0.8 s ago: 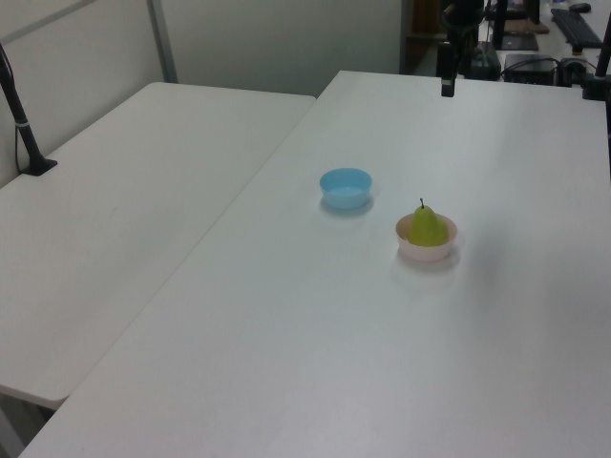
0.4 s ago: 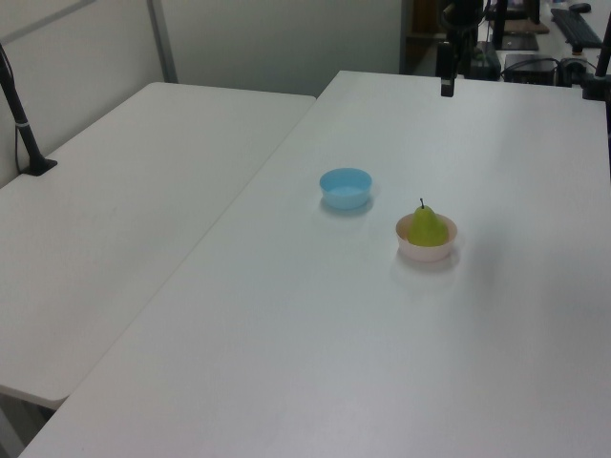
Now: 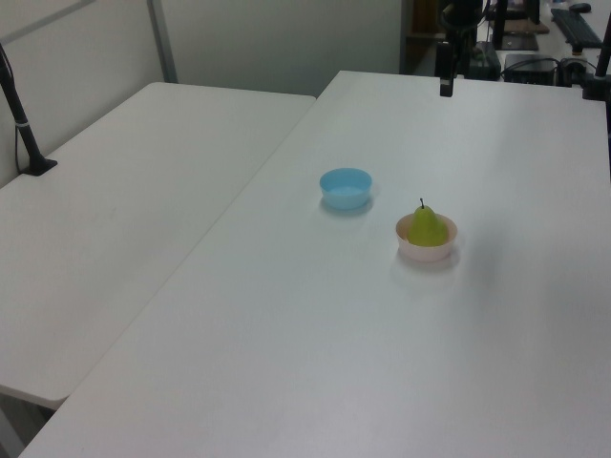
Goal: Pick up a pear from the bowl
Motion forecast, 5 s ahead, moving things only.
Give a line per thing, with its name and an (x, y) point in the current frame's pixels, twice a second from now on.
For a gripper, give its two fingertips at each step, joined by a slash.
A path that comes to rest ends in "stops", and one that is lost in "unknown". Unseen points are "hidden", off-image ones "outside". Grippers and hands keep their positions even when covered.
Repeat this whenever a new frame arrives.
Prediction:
green pear: (427, 229) (427, 229) (427, 229) (427, 229) (427, 230) (428, 231) (425, 224) (424, 196) (428, 153) (431, 125) (429, 130)
gripper: (462, 75)/(446, 95) (454, 87)/(441, 109) (434, 125)/(427, 150) (424, 183)/(420, 212) (427, 204)/(427, 232) (426, 217)/(426, 241) (425, 219)/(425, 239) (422, 185)/(422, 204) (426, 141)/(424, 158) (437, 111)/(433, 125) (432, 120)/(427, 134)

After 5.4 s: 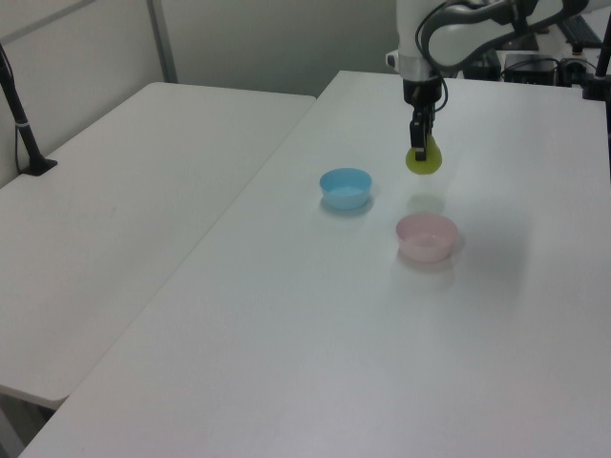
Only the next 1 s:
green pear: (424, 156) (424, 180) (423, 180)
gripper: (426, 146)/(421, 160) (427, 169)/(422, 183) (422, 142)/(413, 163)

